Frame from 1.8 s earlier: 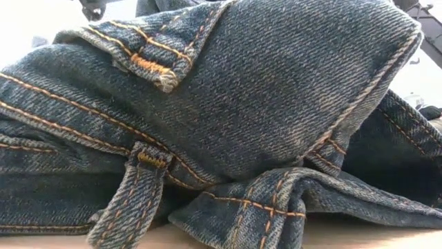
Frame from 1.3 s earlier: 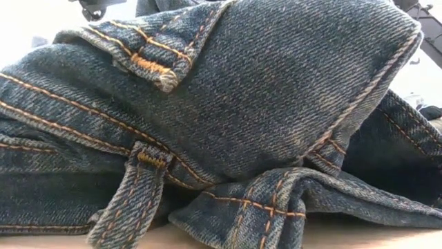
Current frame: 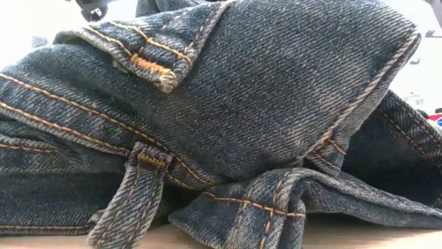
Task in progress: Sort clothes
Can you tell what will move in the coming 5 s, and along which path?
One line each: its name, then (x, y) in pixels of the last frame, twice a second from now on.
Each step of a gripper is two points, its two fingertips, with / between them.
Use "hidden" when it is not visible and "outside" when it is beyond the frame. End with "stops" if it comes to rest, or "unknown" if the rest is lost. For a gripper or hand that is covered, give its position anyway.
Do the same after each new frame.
robot's left gripper: outside outside outside outside outside outside outside outside (126, 2)/outside (125, 7)/outside (119, 13)/(114, 5)
robot's right gripper: (249, 30)/(257, 37) outside outside outside (371, 7)/(390, 14) outside outside outside outside outside (425, 43)/(425, 43)

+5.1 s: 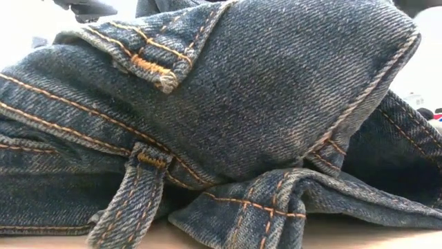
robot's left gripper: (119, 12)/(114, 5) (119, 13)/(114, 5) (119, 12)/(115, 4) (119, 13)/(114, 5) (117, 17)/(113, 9) (117, 17)/(113, 9) (117, 17)/(113, 9) (117, 16)/(113, 8) outside outside outside
robot's right gripper: (396, 32)/(396, 32) (292, 3)/(292, 3) (237, 1)/(237, 1) (223, 66)/(223, 66) (215, 124)/(215, 125) (218, 89)/(225, 94) (232, 26)/(242, 37) (237, 6)/(247, 20) outside/(246, 10) outside/(245, 5) outside

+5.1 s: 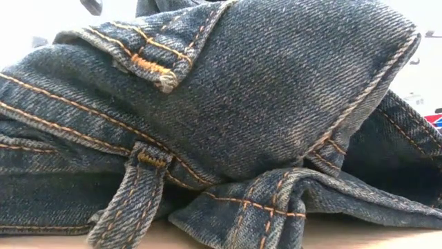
robot's left gripper: outside outside outside outside outside outside (169, 0)/outside (130, 57)/(122, 46) (137, 92)/(131, 85) (128, 105)/(128, 104) (132, 99)/(132, 99)

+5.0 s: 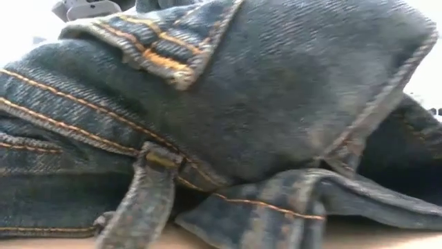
blue denim jeans: (228, 122) (233, 123) (239, 123) (239, 117) (236, 102) (244, 73) (239, 63) (233, 76) (227, 85) (220, 85) (215, 84)
robot's left gripper: (132, 99)/(132, 99) (132, 95)/(132, 95) (141, 78)/(141, 78) (162, 26)/(162, 26) outside outside outside outside (213, 22)/(213, 22) (210, 73)/(210, 73) (205, 87)/(206, 85)
robot's right gripper: outside (319, 40)/(314, 55) (247, 65)/(248, 70) (244, 36)/(244, 36) outside outside outside outside (246, 31)/(246, 31) (243, 70)/(243, 70) (244, 78)/(246, 79)

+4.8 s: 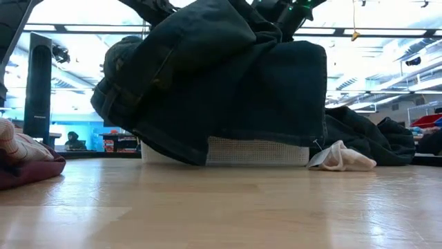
blue denim jeans: (215, 84) (214, 83) (213, 83) (213, 83) (213, 83) (213, 83) (213, 83) (213, 82) (214, 80) (220, 80) (226, 80)
robot's left gripper: (205, 87)/(205, 87) (203, 83)/(206, 78) (197, 50)/(199, 45) (163, 0)/outside outside (87, 43)/(87, 32) (83, 82)/(84, 72) (95, 99)/(97, 90) (109, 91)/(108, 78) (136, 29)/(136, 28) outside
robot's right gripper: (246, 79)/(246, 80) (245, 72)/(251, 78) (260, 36)/(268, 45) outside outside outside outside outside outside outside outside

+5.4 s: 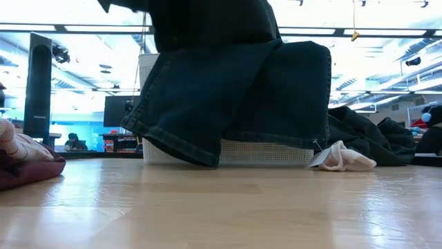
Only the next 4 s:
blue denim jeans: (230, 80) (230, 80) (229, 81) (229, 84) (231, 88) (230, 88) (230, 91) (232, 95) (234, 95)
robot's left gripper: (200, 13)/(200, 13) (205, 46)/(205, 46) (189, 23)/(189, 23) (171, 22)/(171, 22) (150, 3)/(150, 2) outside outside outside (105, 2)/(105, 1)
robot's right gripper: outside outside outside (212, 25)/(213, 26) (227, 36)/(227, 37) (217, 6)/(217, 6) (210, 79)/(210, 79) (218, 122)/(218, 122) (230, 52)/(230, 52)

